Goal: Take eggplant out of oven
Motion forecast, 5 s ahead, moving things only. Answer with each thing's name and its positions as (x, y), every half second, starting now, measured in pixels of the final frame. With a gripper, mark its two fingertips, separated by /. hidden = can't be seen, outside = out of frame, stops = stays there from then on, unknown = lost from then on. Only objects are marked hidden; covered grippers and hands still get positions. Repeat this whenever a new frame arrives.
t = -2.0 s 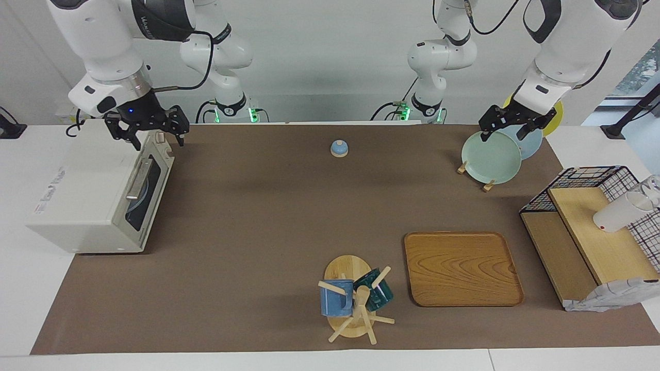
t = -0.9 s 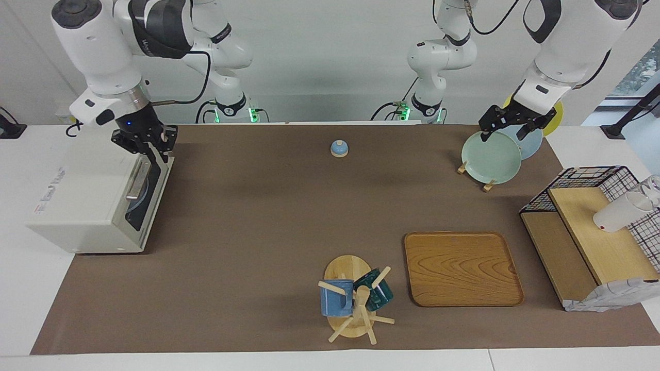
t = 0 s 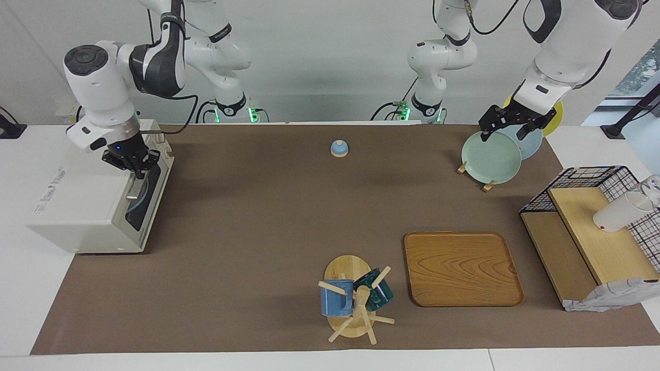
toaster oven door: (147, 196) (148, 196) (148, 196) (157, 198) (172, 204) (178, 207) stops
dark purple eggplant: hidden hidden hidden hidden (138, 194) (145, 195) (148, 197) stops
robot's right gripper: (141, 176)/(141, 176) (142, 177)/(142, 177) (147, 179)/(147, 179) (168, 186)/(168, 186) (198, 206)/(199, 206) (206, 213)/(206, 213) (209, 215)/(209, 215) (226, 212)/(227, 212) (192, 196)/(207, 197) (169, 192)/(184, 192) (172, 196)/(184, 196)

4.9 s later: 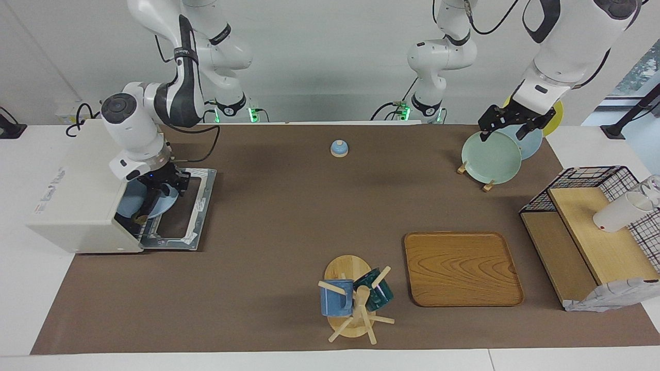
light blue plate: (145, 193) (149, 195) (188, 190) (274, 186) (319, 192) (333, 203) stops
dark purple eggplant: (151, 197) (154, 201) (172, 197) (253, 193) (297, 199) (313, 208) stops
robot's left gripper: (485, 138)/(519, 136) (485, 138)/(519, 136) (487, 138)/(520, 136) (492, 139)/(525, 137) (491, 140)/(524, 138) (494, 141)/(527, 138) (492, 142)/(524, 141) (456, 151)/(488, 153) (364, 174)/(395, 178) (313, 185)/(341, 189) (305, 202)/(331, 205)
robot's right gripper: (171, 195)/(184, 196) (178, 193)/(179, 193) (232, 182)/(233, 182) (304, 179)/(304, 179) (354, 193)/(355, 193) (359, 202)/(360, 202) (355, 193)/(362, 194) (284, 201)/(285, 201) (229, 216)/(229, 216) (217, 213)/(217, 213) (211, 210)/(211, 210)

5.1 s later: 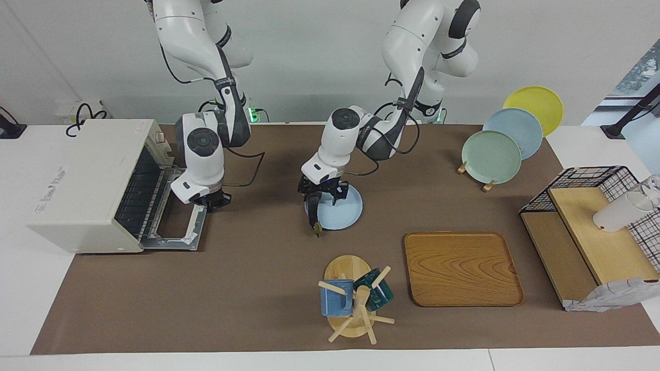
toaster oven door: (180, 209) (175, 206) (159, 199) (151, 197) stops
dark purple eggplant: (315, 209) (316, 209) (321, 210) (390, 230) (455, 257) (479, 277) (472, 284) (463, 279) stops
robot's left gripper: (305, 202)/(331, 205) (308, 204)/(327, 207) (315, 207)/(326, 209) (376, 219)/(388, 218) (455, 240)/(467, 239) (464, 267)/(477, 266) (459, 266)/(481, 265) (464, 257)/(495, 256) (492, 195)/(528, 192) (490, 138)/(525, 134) (484, 135)/(517, 130)
robot's right gripper: (210, 210)/(210, 210) (205, 206)/(205, 206) (167, 187)/(167, 187) (147, 181)/(148, 181) (151, 161)/(158, 161) (171, 156)/(181, 155) (155, 156)/(193, 152) (148, 146)/(187, 143) stops

